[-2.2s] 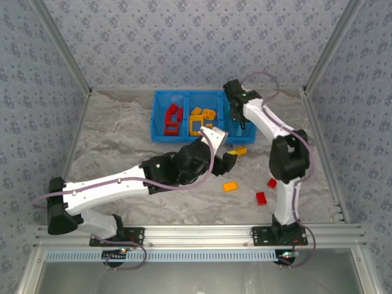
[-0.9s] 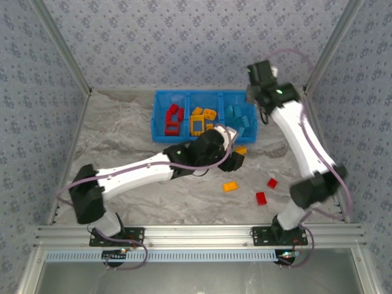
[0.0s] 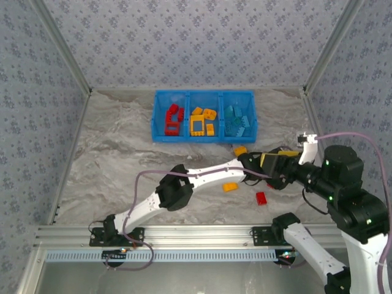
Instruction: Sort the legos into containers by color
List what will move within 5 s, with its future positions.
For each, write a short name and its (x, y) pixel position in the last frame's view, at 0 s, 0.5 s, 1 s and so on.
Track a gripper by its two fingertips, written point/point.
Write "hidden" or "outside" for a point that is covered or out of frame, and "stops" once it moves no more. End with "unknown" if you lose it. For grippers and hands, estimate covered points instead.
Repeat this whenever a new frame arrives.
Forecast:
small red square brick: (272, 183) hidden hidden hidden hidden hidden (175, 121) stops
robot's left gripper: (271, 170)/(284, 181) (268, 179)/(281, 190) (269, 181)/(275, 186) (219, 150)/(226, 151) (167, 129)/(175, 128) (168, 112)/(176, 111) (169, 113)/(176, 112) (167, 118)/(178, 116) (154, 108)/(169, 105) (187, 155)/(202, 162) (207, 177)/(223, 188)
robot's right gripper: (262, 155)/(278, 153) (274, 167)/(289, 170) (272, 170)/(287, 173) (251, 169)/(263, 167) (185, 175)/(197, 161) (181, 138)/(197, 131) (181, 135)/(197, 129) (177, 139)/(193, 131) (178, 141)/(194, 131) (228, 146)/(250, 146) (233, 158)/(253, 156)

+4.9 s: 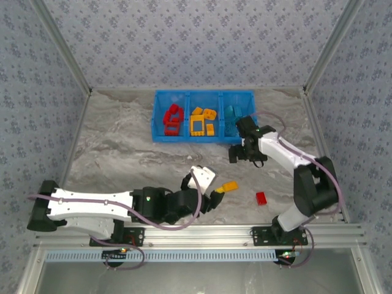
small yellow brick: hidden (240, 151) (240, 151) hidden hidden hidden (212, 126) stops
robot's left gripper: (205, 176)/(220, 187) (209, 177)/(225, 187) (209, 176)/(225, 186) (192, 158)/(211, 166) (173, 150)/(192, 155) (181, 153)/(200, 159) (184, 155)/(203, 162) (213, 173)/(228, 181) (248, 188)/(265, 190) (253, 198)/(271, 196) (250, 202)/(263, 199)
robot's right gripper: (235, 159)/(255, 158) (231, 152)/(249, 149) (234, 151)/(244, 149) (218, 149)/(228, 145) (203, 122)/(213, 117) (203, 122)/(213, 116) (202, 119)/(213, 111) (236, 112)/(254, 109) (253, 156)/(268, 150) (276, 177)/(293, 176) (275, 178)/(292, 177)

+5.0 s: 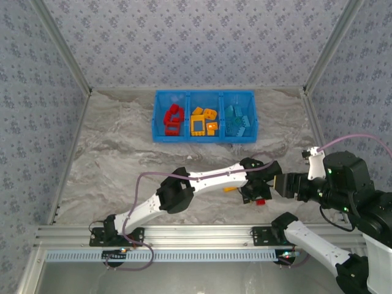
red rectangular brick: (260, 198) (253, 196) hidden hidden (180, 118) (180, 119) (181, 123) stops
robot's left gripper: (251, 202)/(264, 199) (250, 198)/(255, 197) (214, 153)/(220, 151) (165, 129)/(170, 128) (175, 118)/(179, 116) (177, 118)/(181, 116) (173, 121)/(181, 118) (170, 116)/(181, 115) (188, 177)/(198, 188) (185, 180)/(196, 190) (188, 181)/(199, 191)
robot's right gripper: (275, 178)/(292, 177) (275, 181)/(291, 180) (253, 187)/(265, 183) (195, 170)/(207, 159) (187, 153)/(201, 143) (186, 152)/(200, 142) (187, 151)/(202, 142) (214, 156)/(230, 154) (232, 180)/(244, 188) (228, 177)/(238, 190) (229, 183)/(236, 193)

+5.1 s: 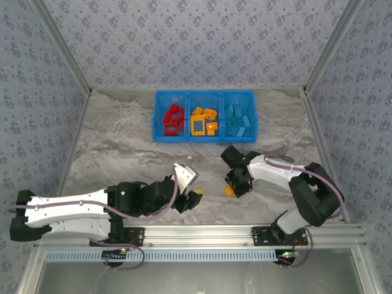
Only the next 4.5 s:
yellow rectangular brick: (232, 189) (224, 166) hidden hidden hidden hidden hidden (210, 118) stops
robot's left gripper: (189, 181)/(200, 191) (177, 169)/(191, 176) (155, 142)/(171, 142) (169, 135)/(184, 134) (171, 134)/(186, 133) (171, 139)/(186, 138) (142, 151)/(164, 145) (100, 161)/(123, 155) (102, 155)/(122, 150) (106, 146)/(126, 142)
robot's right gripper: (231, 186)/(236, 193) (223, 161)/(229, 166) (202, 119)/(209, 120) (205, 112)/(211, 111) (206, 116)/(214, 114) (204, 98)/(218, 97) (231, 115)/(257, 115) (272, 149)/(297, 154) (277, 155)/(298, 162) (270, 140)/(291, 145)

